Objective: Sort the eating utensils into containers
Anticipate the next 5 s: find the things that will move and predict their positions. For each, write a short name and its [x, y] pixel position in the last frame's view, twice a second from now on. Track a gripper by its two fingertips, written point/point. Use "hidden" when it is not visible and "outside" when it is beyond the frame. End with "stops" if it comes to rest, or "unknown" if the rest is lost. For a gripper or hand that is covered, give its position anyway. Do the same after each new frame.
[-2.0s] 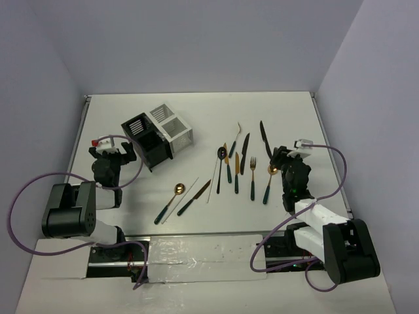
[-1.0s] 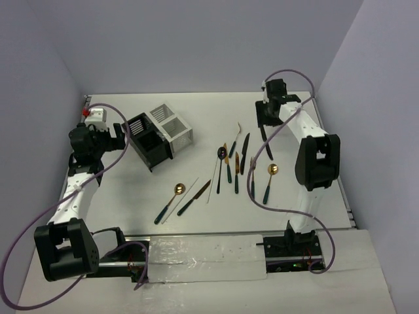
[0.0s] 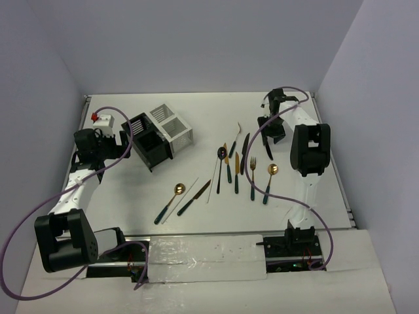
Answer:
black knife: [266, 140] [266, 140] [267, 140] [268, 140] [268, 140] [268, 140] [267, 139] [267, 134] [257, 111] [208, 81] [161, 81]
right gripper: [264, 141]/[276, 143] [265, 142]/[273, 143] [266, 142]/[271, 142] [267, 142]/[270, 142] [268, 142]/[271, 142] [268, 142]/[271, 142] [266, 140]/[270, 140] [266, 134]/[269, 134] [257, 114]/[260, 114] [208, 88]/[210, 86] [160, 89]/[163, 87]

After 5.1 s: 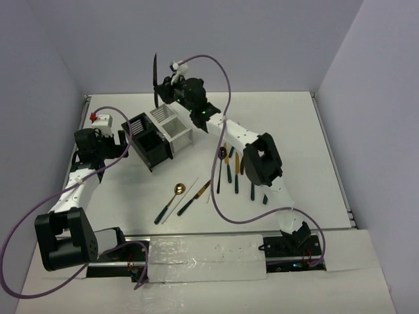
black knife: [155, 81] [156, 90] [158, 100] [163, 106] stops
gold spoon with green handle: [270, 183] [270, 183] [270, 183] [270, 183] [270, 183] [270, 183] [271, 179] [265, 157] [203, 97] [166, 109] [169, 118]
right gripper: [155, 90]/[157, 87] [155, 98]/[158, 95] [156, 105]/[159, 105] [184, 116]/[194, 124] [237, 137]/[248, 140] [262, 169]/[276, 172] [266, 185]/[275, 186] [263, 162]/[267, 162] [200, 107]/[203, 107] [166, 114]/[169, 112] [166, 119]/[170, 118]

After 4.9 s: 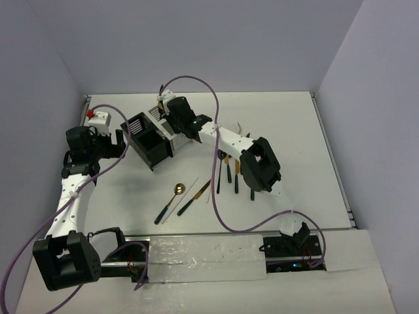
gold fork with green handle: [253, 178] [253, 178] [253, 178] [253, 178] [253, 178] [255, 169] [188, 129] [151, 123] [149, 124] [134, 109] [133, 111]
left gripper: [118, 130]/[127, 131] [118, 130]/[127, 131] [118, 130]/[127, 131] [118, 130]/[128, 132] [119, 130]/[128, 132] [120, 131]/[129, 133] [133, 122]/[145, 133] [146, 118]/[153, 130] [146, 120]/[150, 126] [133, 103]/[136, 107] [131, 102]/[133, 106]
right gripper: [166, 118]/[169, 116] [169, 120]/[177, 122] [200, 123]/[210, 125] [249, 183]/[263, 184] [250, 188]/[260, 190] [253, 180]/[257, 180] [189, 145]/[192, 144] [154, 141]/[157, 139] [150, 143]/[155, 143] [167, 156]/[176, 155] [207, 162]/[218, 162]

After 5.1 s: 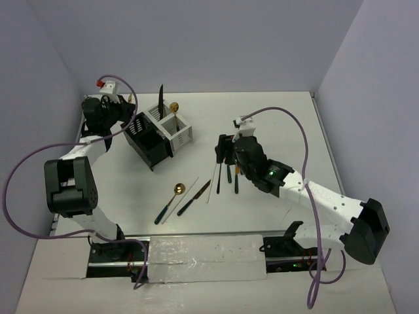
gold fork with green handle: [134, 113] [139, 117] stops
black knife: [244, 154] [244, 154] [244, 154] [245, 154] [245, 153] [245, 152] [246, 152] [245, 150] [245, 145] [241, 121] [192, 70]
left gripper: [132, 104]/[134, 108] [133, 105]/[139, 112] [126, 97]/[140, 109] [119, 91]/[136, 103] [118, 93]/[136, 104] [118, 94]/[136, 104] [118, 94]/[135, 105] [117, 94]/[135, 105] [117, 94]/[135, 105] [117, 96]/[134, 107] [109, 104]/[122, 117]
right gripper: [218, 162]/[229, 164] [241, 160]/[253, 161] [241, 155]/[254, 156] [240, 157]/[250, 158] [243, 155]/[249, 155] [243, 153]/[247, 152] [245, 153]/[249, 152] [244, 152]/[248, 151] [244, 147]/[248, 147] [240, 127]/[243, 127] [191, 81]/[194, 79]

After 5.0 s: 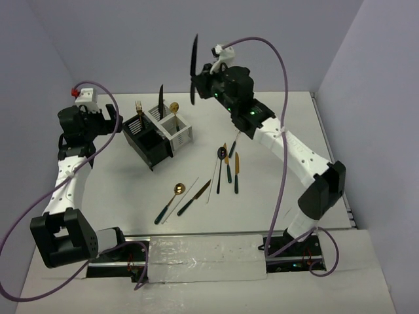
black knife: [193, 69] [156, 80] [156, 88] [158, 101] stops
gold knife with green handle: [236, 173] [236, 173] [236, 173] [236, 173] [236, 173] [236, 173] [237, 173] [239, 172] [238, 161] [195, 80] [158, 90]
left gripper: [109, 104]/[122, 117] [111, 112]/[122, 124] [111, 113]/[122, 124] [110, 112]/[121, 124] [110, 113]/[122, 125] [111, 116]/[122, 127] [111, 117]/[122, 127] [111, 117]/[122, 128] [111, 117]/[122, 128] [111, 117]/[122, 128] [111, 121]/[120, 132]
right gripper: [192, 80]/[195, 79] [155, 88]/[158, 86] [156, 97]/[158, 95] [156, 106]/[163, 113] [180, 104]/[191, 110] [232, 170]/[243, 170] [235, 179]/[243, 180] [239, 178]/[242, 178] [237, 165]/[240, 165] [191, 90]/[195, 91] [156, 99]/[159, 98]

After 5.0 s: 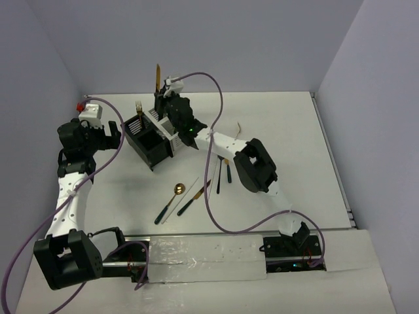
gold knife with green handle: [158, 90] [160, 94] [164, 104] [165, 104] [165, 104] [165, 104] [165, 104] [165, 104] [165, 104] hidden [165, 104]
gold fork with green handle: [236, 140] [236, 140] [236, 140] [236, 140] [236, 140] [236, 140] [236, 140] [236, 136] [186, 96] [142, 94] [142, 109]
left gripper: [111, 121]/[120, 132] [111, 121]/[120, 132] [110, 121]/[120, 132] [111, 124]/[119, 136] [115, 131]/[122, 143] [115, 133]/[121, 145] [114, 133]/[120, 145] [113, 136]/[116, 149] [113, 133]/[120, 144] [110, 135]/[115, 147] [109, 135]/[114, 148]
right gripper: [156, 99]/[159, 98] [159, 104]/[163, 104] [159, 116]/[167, 121] [184, 111]/[195, 114] [223, 127]/[236, 128] [226, 136]/[238, 137] [233, 142]/[240, 143] [234, 139]/[237, 139] [183, 101]/[187, 102] [140, 99]/[143, 99] [141, 112]/[145, 112]

